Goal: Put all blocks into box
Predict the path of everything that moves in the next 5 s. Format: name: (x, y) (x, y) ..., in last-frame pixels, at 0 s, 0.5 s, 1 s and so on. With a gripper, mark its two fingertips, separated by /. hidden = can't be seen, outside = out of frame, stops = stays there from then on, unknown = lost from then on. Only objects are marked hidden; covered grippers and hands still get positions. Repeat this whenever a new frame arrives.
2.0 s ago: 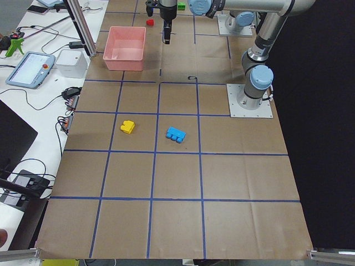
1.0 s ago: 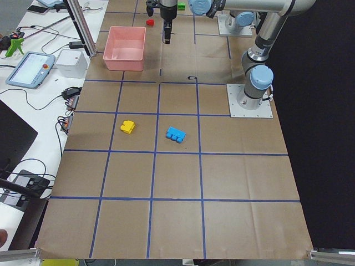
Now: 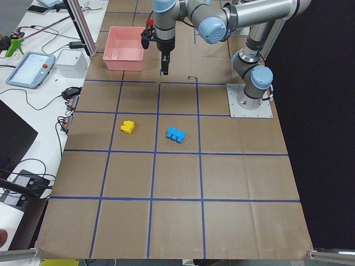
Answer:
blue block: (176, 135) (176, 135) (176, 135) (176, 135) (176, 135) (176, 135) (176, 135) (176, 135) (174, 133) (166, 121) (159, 109)
robot's left gripper: (166, 74)/(168, 61) (167, 99)/(172, 84) (163, 107)/(174, 94) (163, 127)/(173, 114) (165, 135)/(174, 123) (167, 138)/(176, 126) (170, 141)/(178, 130) (170, 141)/(177, 130) (170, 139)/(176, 131) (168, 139)/(173, 130) (156, 121)/(161, 112)
robot's right gripper: (170, 2)/outside outside outside outside (176, 1)/outside (177, 4)/outside (182, 5)/outside (183, 4)/outside (183, 6)/(182, 1) stops

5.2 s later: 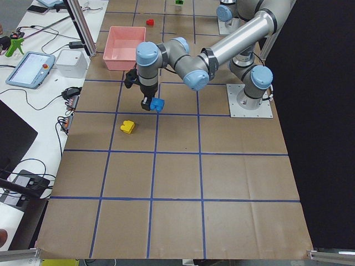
blue block: (155, 104) (145, 82) (134, 60) (127, 47) (125, 52) (124, 58) hidden hidden hidden hidden (124, 60)
green block: (179, 1) hidden hidden hidden hidden hidden hidden hidden hidden hidden (137, 57)
robot's left gripper: (148, 109)/(152, 100) (126, 81)/(128, 73) (123, 54)/(123, 46) (126, 53)/(125, 46) (124, 51)/(123, 41) (122, 47)/(122, 37) (119, 65)/(120, 54) (116, 94)/(119, 81) (114, 109)/(123, 96) (114, 116)/(129, 108) (117, 113)/(134, 113)
robot's right gripper: (180, 3)/outside outside outside outside outside (135, 11)/(132, 7) (130, 23)/(125, 19) (129, 25)/(123, 19) (129, 12)/(125, 6) outside (151, 5)/outside

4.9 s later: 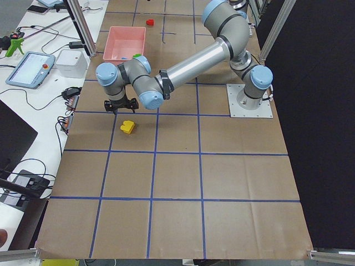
yellow block: (128, 127) (128, 127) (128, 127) (128, 127) (128, 127) (128, 128) (128, 128) (127, 126) (124, 119) (121, 110) (121, 93)
red block: (150, 22) (150, 22) (150, 22) (150, 22) (150, 22) (149, 21) (146, 15) (141, 12) (132, 20) (124, 26) hidden
robot's left gripper: (117, 113)/(134, 112) (119, 114)/(135, 117) (118, 120)/(133, 123) (122, 122)/(136, 125) (123, 123)/(138, 126) (122, 124)/(137, 127) (124, 126)/(136, 129) (124, 127)/(134, 129) (120, 123)/(130, 125) (117, 112)/(128, 112) (115, 96)/(126, 94)
robot's right gripper: (149, 1)/outside (154, 15)/(153, 8) (153, 23)/(153, 17) (151, 26)/(151, 19) (153, 27)/(153, 20) (154, 27)/(153, 20) (154, 26)/(154, 23) (146, 12)/(146, 9) (137, 16)/(137, 13) (128, 33)/(127, 30) (130, 36)/(127, 30)

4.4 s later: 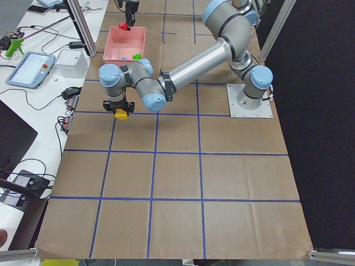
yellow block: (121, 114) (121, 97) (121, 79) (120, 62) (123, 59) (125, 57) (127, 55) (129, 53) stops
red block: (124, 26) hidden hidden hidden hidden hidden (129, 48) stops
robot's left gripper: (117, 114)/(128, 114) (115, 99)/(126, 98) (115, 85)/(125, 81) (117, 68)/(123, 61) (121, 48)/(123, 41) (123, 50)/(125, 43) (124, 52)/(126, 45) (123, 44)/(125, 34) (139, 47)/(141, 36) (159, 48)/(160, 36) (163, 43)/(164, 32)
robot's right gripper: (129, 31)/(128, 29) (128, 35)/(127, 31) (132, 33)/(129, 26) (148, 12)/(146, 6) outside outside outside outside stops

